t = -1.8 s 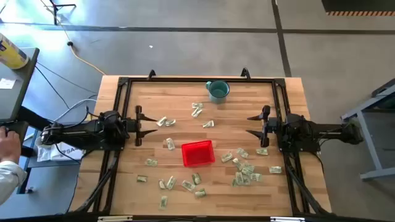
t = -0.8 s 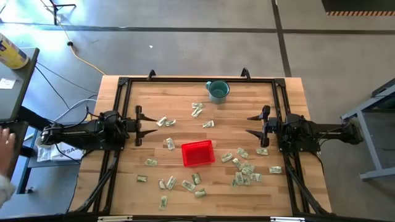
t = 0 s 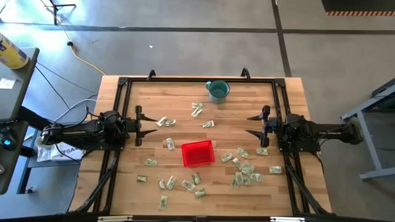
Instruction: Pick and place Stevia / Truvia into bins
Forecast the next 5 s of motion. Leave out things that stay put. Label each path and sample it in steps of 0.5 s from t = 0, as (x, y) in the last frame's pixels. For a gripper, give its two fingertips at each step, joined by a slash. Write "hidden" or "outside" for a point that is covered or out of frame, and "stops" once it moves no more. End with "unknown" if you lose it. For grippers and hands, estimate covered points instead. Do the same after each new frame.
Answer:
robot's left gripper: (157, 122)/(157, 131) (157, 122)/(157, 131) (157, 122)/(157, 131) (157, 120)/(156, 128) (153, 117)/(149, 119) (152, 109)/(149, 111) (154, 115)/(150, 116) (156, 118)/(153, 119) (157, 118)/(155, 119) (157, 121)/(155, 122) (158, 123)/(157, 124)
robot's right gripper: (246, 130)/(246, 120) (246, 130)/(246, 120) (246, 130)/(246, 120) (246, 130)/(246, 120) (246, 130)/(246, 120) (254, 108)/(254, 104) (255, 103)/(254, 102) (238, 122)/(239, 122) (258, 147)/(262, 140) (261, 155)/(263, 146) (257, 151)/(260, 142)

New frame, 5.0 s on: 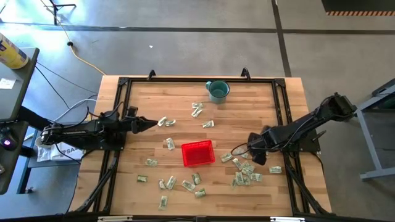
green-white sweetener packet: (262, 151) hidden hidden hidden (224, 141) (211, 146) (200, 154) (199, 157) stops
robot's left gripper: (158, 123)/(157, 124) (158, 124)/(157, 125) (158, 123)/(157, 125) (158, 123)/(157, 125) (158, 123)/(157, 125) (158, 123)/(157, 125) (158, 126)/(157, 127) (154, 122)/(158, 124) (159, 123)/(164, 127) (156, 120)/(161, 125) (161, 117)/(165, 121)
robot's right gripper: (257, 151)/(260, 142) (260, 154)/(263, 145) (260, 156)/(262, 147) (260, 154)/(262, 150) (233, 147)/(233, 147) (206, 152)/(206, 152) (204, 147)/(207, 141) (225, 141)/(230, 130) (233, 129)/(238, 118) (241, 123)/(248, 115) (246, 125)/(254, 118)

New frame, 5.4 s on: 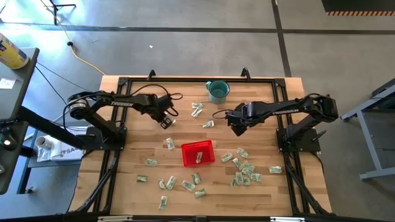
green-white sweetener packet: hidden hidden hidden (169, 125) (169, 125) (169, 125) (167, 125) hidden hidden hidden (168, 139)
robot's left gripper: (162, 117)/(163, 118) (168, 124)/(168, 124) (172, 122)/(173, 123) (167, 119)/(174, 126) (170, 119)/(173, 123) (171, 120)/(174, 123) (169, 121)/(174, 125) (171, 126)/(171, 126) (170, 122)/(172, 124) (163, 125)/(167, 129) (164, 127)/(171, 133)
robot's right gripper: (244, 123)/(253, 117) (244, 124)/(251, 116) (248, 133)/(254, 124) (241, 142)/(248, 134) (235, 140)/(243, 133) stops

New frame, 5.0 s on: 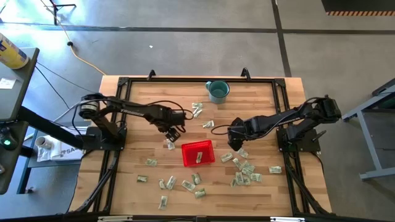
green-white sweetener packet: (168, 139) (168, 139) (168, 139) (168, 139) (168, 139) (168, 138) (167, 136) (170, 136) hidden hidden (200, 158)
robot's left gripper: (164, 127)/(171, 133) (165, 127)/(167, 130) (164, 129)/(164, 129) (173, 136)/(174, 136) (167, 132)/(174, 136) (165, 132)/(172, 138) (169, 131)/(171, 133) (177, 133)/(177, 133) (196, 149)/(196, 150) (196, 152)/(200, 158) (189, 143)/(194, 150)
robot's right gripper: (236, 139)/(243, 132) (236, 139)/(244, 132) (236, 139)/(244, 132) (240, 144)/(245, 135) (236, 150)/(241, 141) (237, 152)/(243, 144) (237, 151)/(243, 142) (237, 147)/(242, 139) (241, 154)/(248, 146) (248, 166)/(255, 157) (241, 157)/(248, 149)

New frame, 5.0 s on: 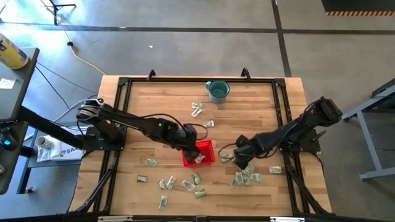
green-white sweetener packet: (142, 179) (142, 179) (142, 179) (142, 179) (142, 179) hidden hidden hidden hidden (191, 146) (193, 149)
robot's left gripper: (189, 143)/(194, 150) (181, 138)/(185, 143) (158, 138)/(161, 142) (147, 157)/(151, 159) (137, 177)/(138, 182) (140, 175)/(142, 187) (142, 173)/(144, 182) (148, 173)/(148, 173) (176, 152)/(176, 152) (194, 147)/(194, 148) (190, 147)/(192, 155)
robot's right gripper: (241, 157)/(248, 149) (242, 155)/(245, 150) (222, 150)/(222, 149) (201, 155)/(203, 151) (209, 156)/(214, 143) (217, 160)/(221, 145) (219, 153)/(223, 140) (226, 143)/(229, 130) (237, 147)/(242, 136) (245, 144)/(253, 136) (250, 153)/(253, 141)

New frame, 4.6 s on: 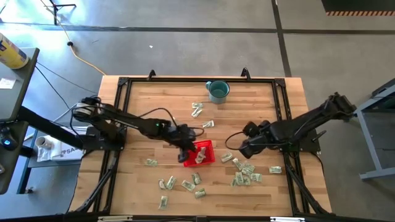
green-white sweetener packet: (275, 170) (275, 170) hidden hidden hidden (244, 163) (218, 154) hidden (204, 148) stops
robot's left gripper: (195, 147)/(195, 149) (187, 149)/(189, 158) (179, 153)/(182, 163) (178, 153)/(182, 163) (178, 153)/(182, 162) (177, 156)/(181, 165) (166, 161)/(171, 170) (154, 169)/(161, 176) (147, 162)/(153, 170) (151, 156)/(153, 166) (150, 152)/(152, 161)
robot's right gripper: (244, 143)/(252, 134) (255, 156)/(257, 144) (276, 175)/(275, 162) (275, 176)/(275, 164) (275, 170)/(276, 165) (258, 171)/(258, 171) (216, 154)/(217, 154) (204, 148)/(206, 144) (218, 155)/(220, 142) (233, 157)/(236, 144) (243, 148)/(250, 137)

